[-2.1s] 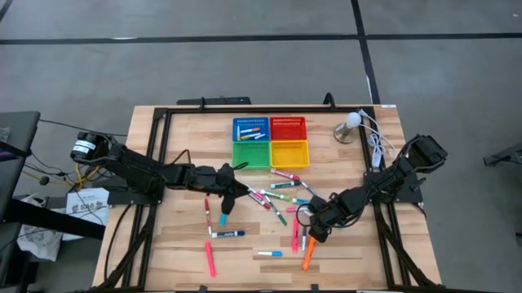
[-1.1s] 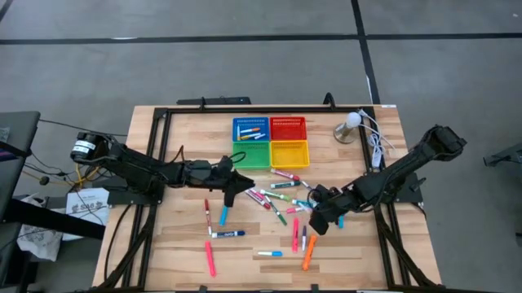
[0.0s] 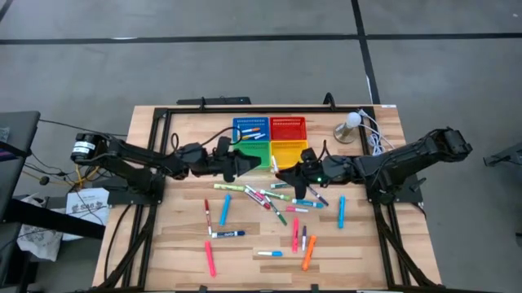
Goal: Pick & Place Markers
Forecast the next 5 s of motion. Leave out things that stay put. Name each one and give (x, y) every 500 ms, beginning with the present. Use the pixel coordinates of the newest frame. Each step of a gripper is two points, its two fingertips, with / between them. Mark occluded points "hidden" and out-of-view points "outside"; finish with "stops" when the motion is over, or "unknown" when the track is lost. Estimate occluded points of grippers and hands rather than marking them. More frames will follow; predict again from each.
white marker with red-orange cap: (277, 168) (275, 163) (275, 163) (275, 163) (275, 163) (274, 160) (271, 144) (260, 132) (248, 125) stops
robot's left gripper: (262, 160)/(261, 163) (265, 158)/(265, 160) (276, 155)/(276, 157) (281, 156)/(281, 158) (281, 157)/(281, 157) (280, 153)/(280, 154) (278, 142)/(278, 143) (270, 129)/(271, 131) (251, 116)/(252, 118) (255, 124)/(256, 126) (258, 129)/(259, 131)
robot's right gripper: (276, 175)/(276, 173) (274, 169)/(275, 168) (274, 170)/(275, 169) (274, 170)/(274, 168) (274, 172)/(274, 170) (275, 178)/(276, 176) (278, 190)/(277, 184) (290, 198)/(292, 191) stops

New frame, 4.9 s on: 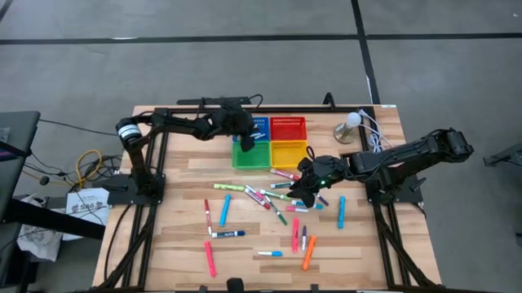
robot's left gripper: (258, 128)/(259, 130) (258, 128)/(259, 131) (257, 113)/(259, 118) (247, 142)/(247, 147) (241, 190)/(242, 193) (241, 210)/(243, 213) (249, 200)/(250, 205) (263, 196)/(263, 201) (260, 191)/(260, 196) (258, 186)/(258, 192) (256, 191)/(256, 197)
robot's right gripper: (287, 196)/(289, 189) (287, 196)/(289, 190) (287, 196)/(289, 190) (288, 196)/(289, 189) (289, 197)/(290, 189) (292, 198)/(292, 190) (293, 198)/(293, 190) (297, 200)/(297, 192) (298, 205)/(298, 197) stops

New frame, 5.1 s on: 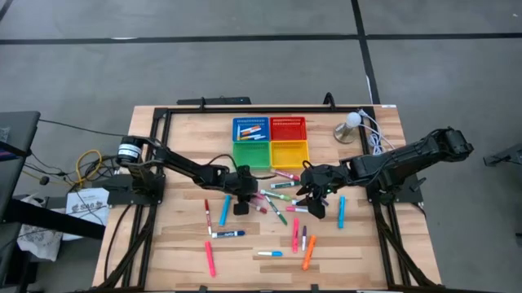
white marker with pink cap: (252, 192) (252, 192) (251, 192) (251, 192) (252, 192) (250, 178) (246, 148) (239, 123) (242, 118) (247, 125) (248, 129)
robot's left gripper: (256, 191)/(256, 197) (256, 190)/(256, 196) (256, 191)/(256, 196) (256, 193)/(256, 195) (256, 193)/(256, 195) (257, 182)/(257, 185) (250, 144)/(251, 147) (242, 113)/(244, 115) (249, 115)/(250, 117) (252, 125)/(253, 127) (253, 128)/(254, 130)

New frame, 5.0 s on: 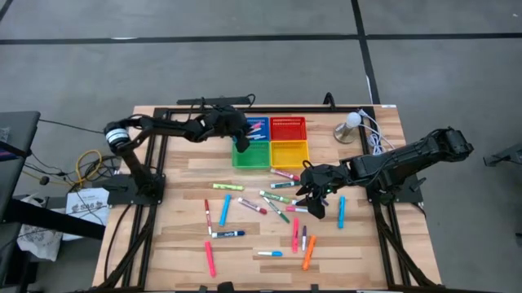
robot's left gripper: (253, 128)/(254, 130) (255, 130)/(256, 132) (253, 132)/(254, 134) (252, 132)/(254, 135) (254, 124)/(257, 131) (259, 131)/(261, 139) (250, 164)/(250, 172) (244, 167)/(244, 174) stops
robot's right gripper: (296, 205)/(296, 196) (295, 205)/(295, 196) (295, 205)/(295, 196) (295, 205)/(295, 196) (295, 205)/(295, 196) (296, 205)/(296, 197) (304, 213)/(303, 204) (311, 229)/(311, 221) (302, 245)/(305, 241) (293, 247)/(297, 244) (300, 236)/(306, 234)

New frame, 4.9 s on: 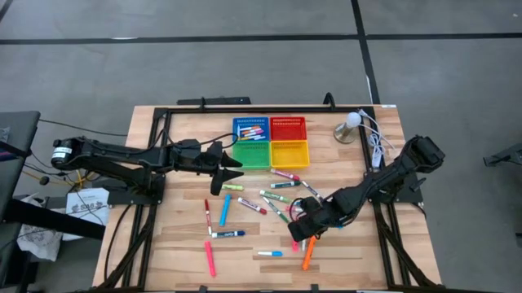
thin white marker with purple cap: (304, 238) (304, 238) (304, 238) (304, 238) (305, 238) (307, 238) (309, 237) (304, 230) (298, 223) (285, 209) (261, 181)
orange highlighter: (309, 252) (309, 252) (309, 252) (309, 252) (309, 252) (313, 254) (333, 261) (345, 266) (357, 270) (363, 272) (359, 271)
robot's right gripper: (301, 235)/(307, 233) (301, 235)/(307, 233) (303, 232)/(309, 230) (304, 234)/(310, 232) (302, 232)/(308, 230) (303, 228)/(307, 227) (304, 226)/(307, 225) (302, 217)/(305, 216) (298, 217)/(301, 216) (281, 206)/(284, 205) (260, 175)/(262, 174)

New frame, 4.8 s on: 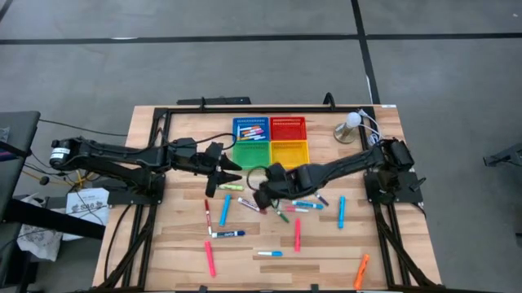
thin white marker with purple cap: (270, 193) (248, 164) (236, 161) (229, 159) (228, 159) (228, 159) (230, 157) (236, 146) (246, 126) hidden hidden
robot's left gripper: (243, 170)/(242, 178) (236, 169)/(235, 176) (236, 168)/(235, 176) (238, 165)/(236, 173) (238, 161)/(237, 168) (237, 164)/(237, 165) (237, 162)/(237, 164) (239, 150)/(239, 152) (257, 129)/(257, 130) (255, 126)/(255, 127) (252, 132)/(252, 134)
robot's right gripper: (269, 189)/(271, 188) (243, 160)/(245, 158) (230, 154)/(232, 152) (228, 153)/(230, 151) (227, 153)/(229, 151) (227, 154)/(229, 151) (236, 166)/(239, 161) (280, 176)/(283, 168) (302, 179)/(305, 172) (316, 170)/(320, 165) (315, 170)/(318, 165)

